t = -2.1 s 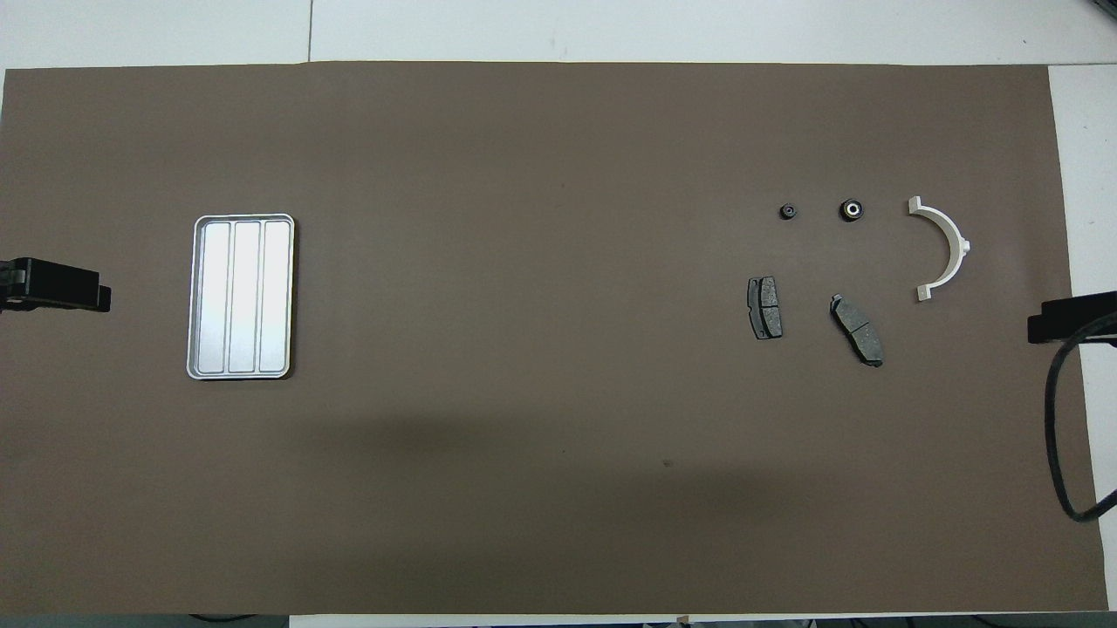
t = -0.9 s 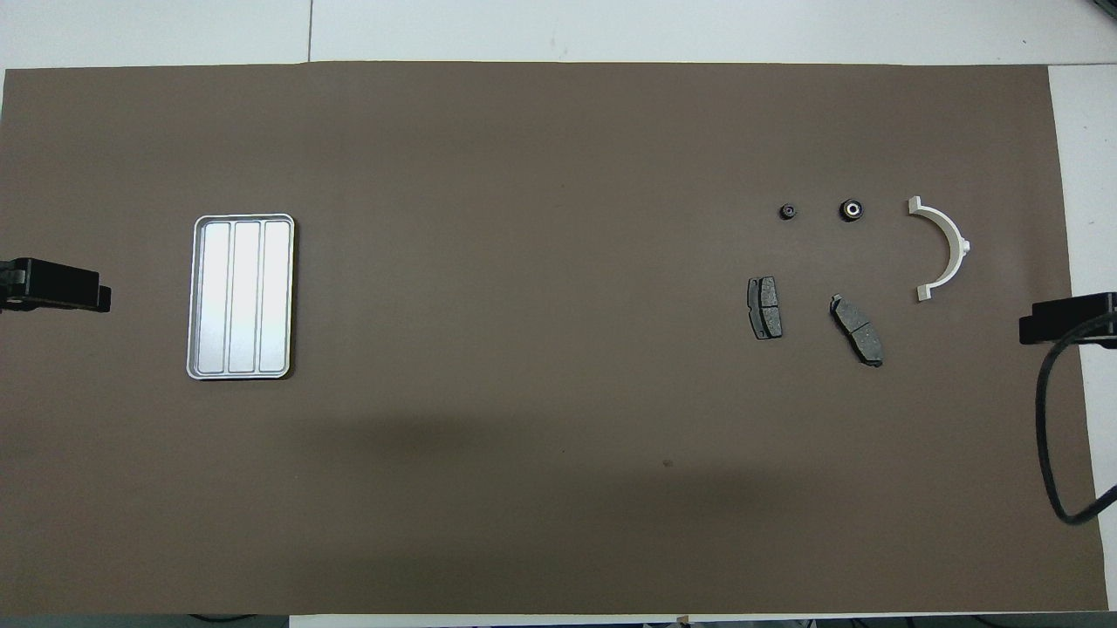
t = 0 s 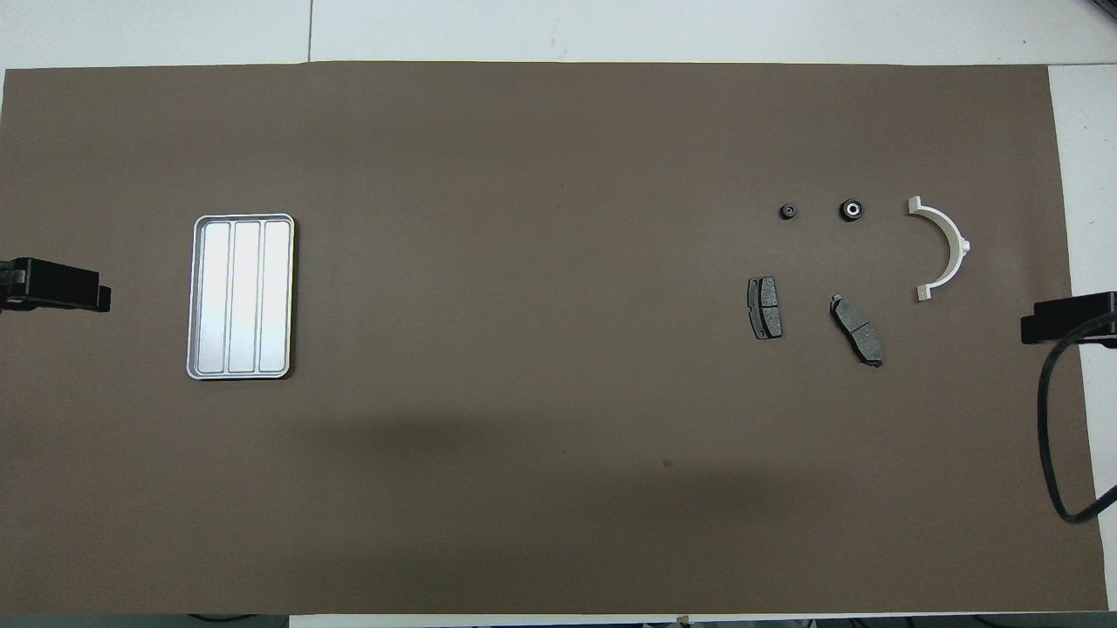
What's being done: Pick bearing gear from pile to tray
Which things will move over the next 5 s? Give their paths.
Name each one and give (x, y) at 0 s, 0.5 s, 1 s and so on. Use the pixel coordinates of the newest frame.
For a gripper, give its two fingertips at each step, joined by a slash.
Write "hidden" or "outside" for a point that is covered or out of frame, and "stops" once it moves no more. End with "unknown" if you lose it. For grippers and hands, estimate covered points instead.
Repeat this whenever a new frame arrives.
robot's right gripper: outside/(1032, 330) outside/(1036, 332) (1102, 321)/(996, 315) (1030, 289)/(939, 284) (972, 266)/(890, 263) (925, 232)/(850, 232) (902, 207)/(833, 206) (864, 198)/(799, 189) (845, 198)/(789, 188) (814, 213)/(760, 200) (813, 217)/(765, 205)

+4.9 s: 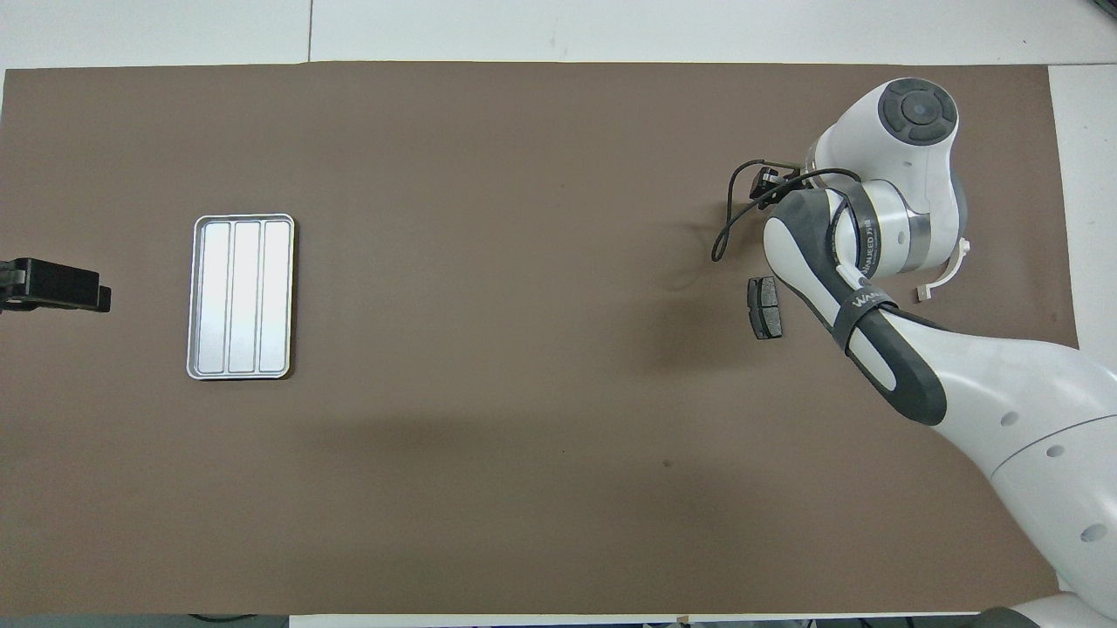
robot's right gripper: (813, 215)/(765, 203) (813, 219)/(766, 207) (802, 214)/(777, 208) (796, 212)/(782, 208) (821, 213)/(805, 209) (750, 243)/(731, 237) (596, 316)/(578, 308) (537, 356)/(520, 349) (514, 369)/(499, 364) (511, 364)/(496, 360) (509, 359)/(494, 355)

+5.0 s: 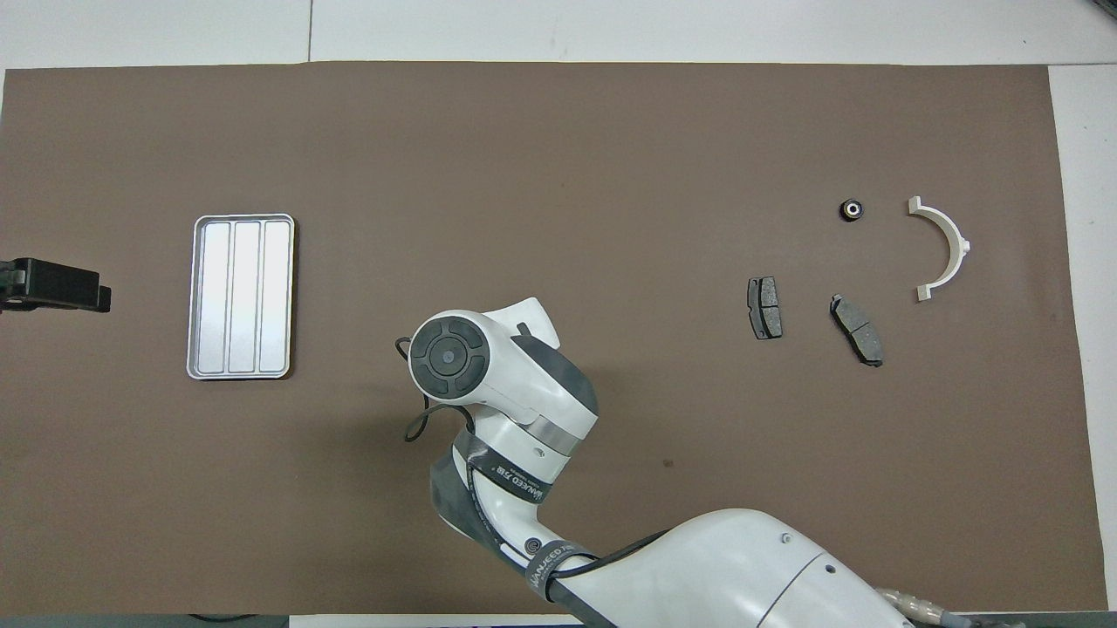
robot's left gripper: (96, 298)/outside (96, 298)/outside (96, 298)/outside (96, 298)/outside (96, 298)/outside (109, 299)/(6, 300) (167, 324)/(63, 330) (388, 372)/(305, 369) (490, 370)/(422, 369) (527, 362)/(463, 362) (537, 345)/(476, 345)
robot's right gripper: (509, 359)/(494, 354) (509, 359)/(494, 354) (521, 361)/(500, 355) (584, 307)/(524, 281) (771, 224)/(701, 212) (915, 196)/(843, 193) (949, 196)/(877, 190) (956, 199)/(890, 185) (925, 220)/(867, 193) (894, 232)/(841, 202) (878, 234)/(830, 207)

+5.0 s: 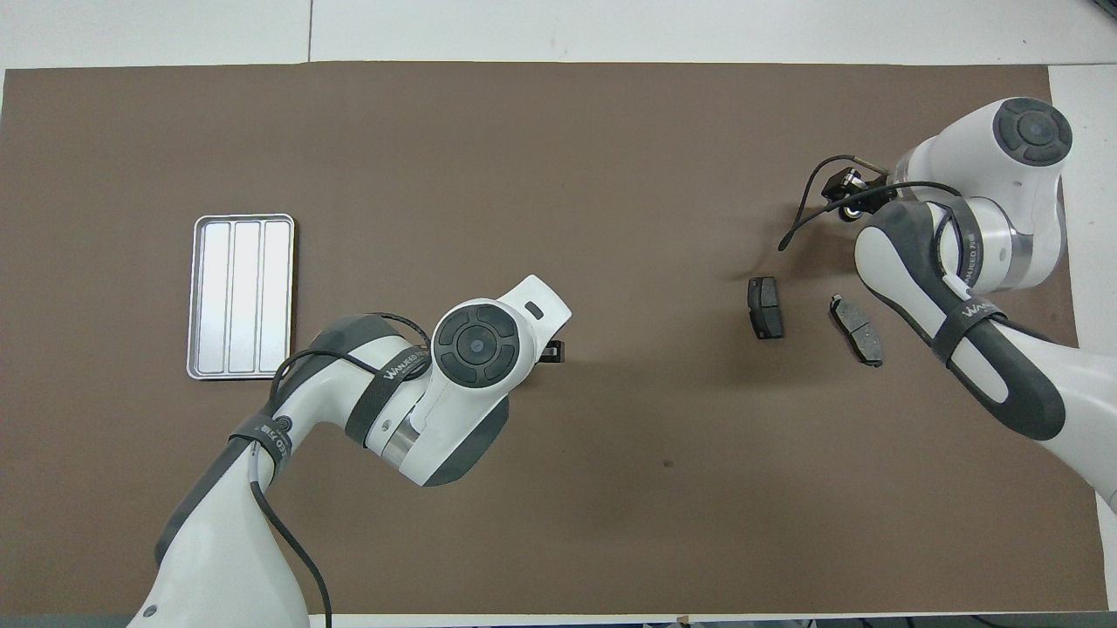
small black bearing gear: hidden hidden hidden hidden hidden hidden (201, 287) (219, 322) (235, 327) stops
robot's left gripper: (537, 345)/(476, 345) (532, 351)/(472, 351) (531, 352)/(472, 353) (525, 354)/(477, 354) (511, 351)/(496, 352) (381, 285)/(364, 285) (169, 297)/(151, 295) (219, 325)/(203, 323) (240, 326)/(225, 325) (251, 326)/(219, 323) (241, 294)/(177, 287)
robot's right gripper: (878, 234)/(831, 207) (876, 231)/(833, 208) (878, 233)/(836, 210) (881, 238)/(838, 215) (876, 232)/(843, 215) (876, 224)/(843, 208) (874, 221)/(848, 209) (871, 220)/(851, 210) (879, 221)/(857, 212) (822, 229)/(797, 220) (646, 296)/(622, 283)

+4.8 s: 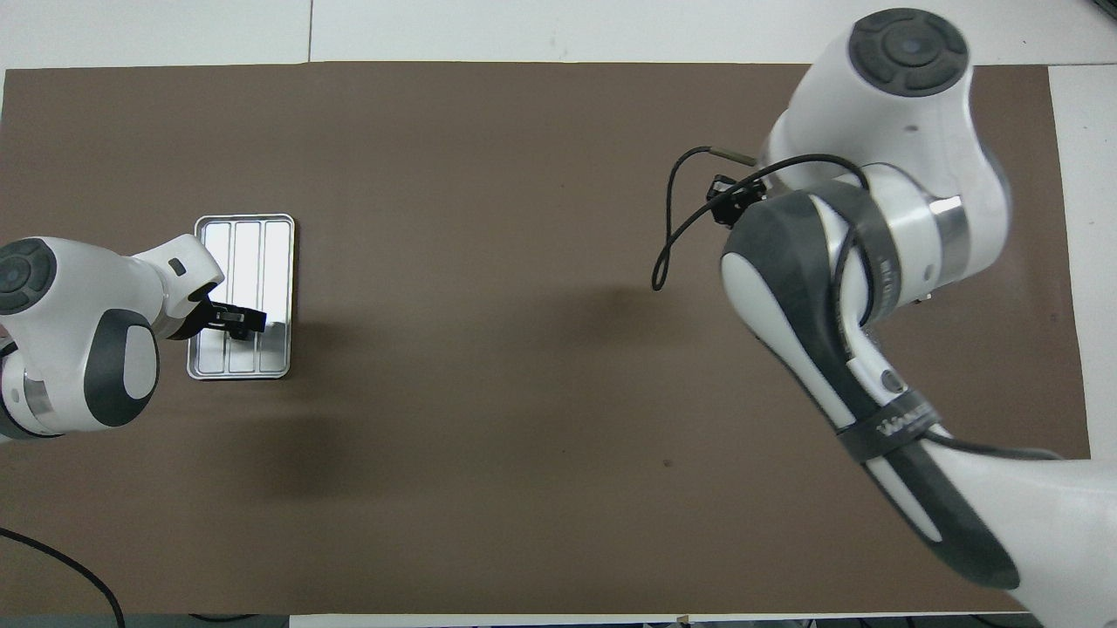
robot's left gripper: (252, 313)/(195, 307) (226, 274)/(158, 267) (231, 267)/(162, 262) (253, 270)/(185, 265) (267, 270)/(199, 267) (379, 280)/(311, 286) (531, 346)/(465, 353) (559, 357)/(497, 363) (531, 333)/(470, 341) stops
robot's right gripper: (716, 263)/(691, 251) (579, 325)/(556, 311) (527, 357)/(508, 344) (520, 355)/(502, 343) (537, 351)/(495, 323) (635, 264)/(580, 227) (788, 214)/(718, 201) (892, 205)/(814, 207) (1013, 230)/(920, 243) (1054, 269)/(950, 283) (1029, 282)/(929, 287)

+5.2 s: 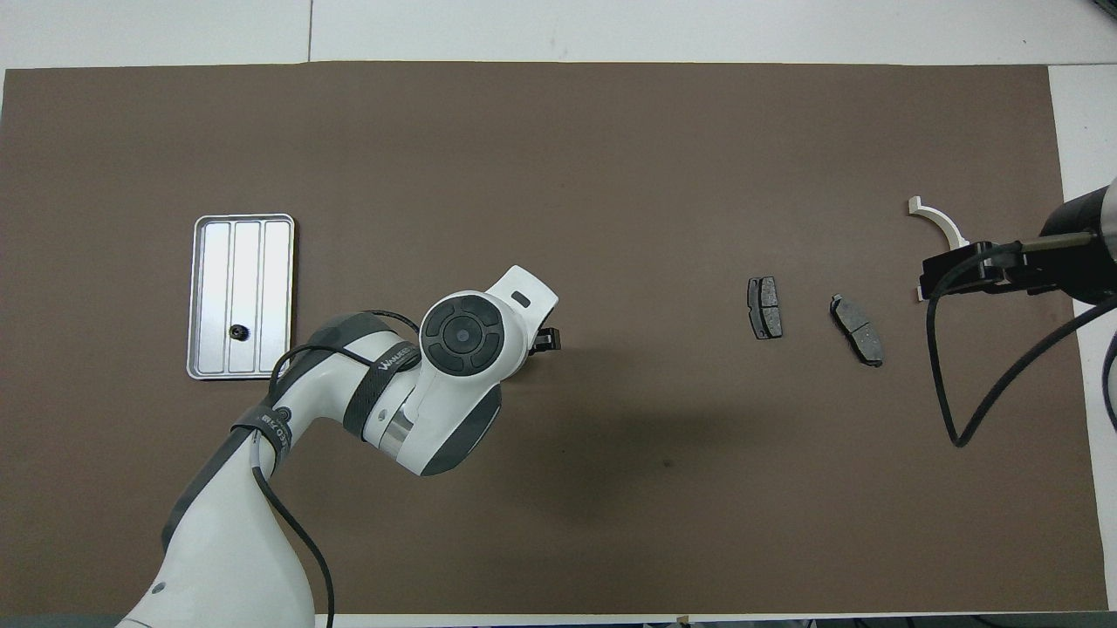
larger black bearing gear with silver centre: hidden hidden hidden hidden hidden (248, 256) (215, 264) (238, 270) (244, 278) stops
robot's left gripper: (533, 340)/(473, 347) (535, 340)/(476, 348) (536, 341)/(478, 348) (522, 339)/(496, 342) (484, 308)/(461, 311) (265, 261)/(238, 261) (217, 266)/(191, 265) (239, 266)/(215, 265) (249, 277)/(226, 276) (254, 281)/(231, 280) (253, 268)/(198, 265)

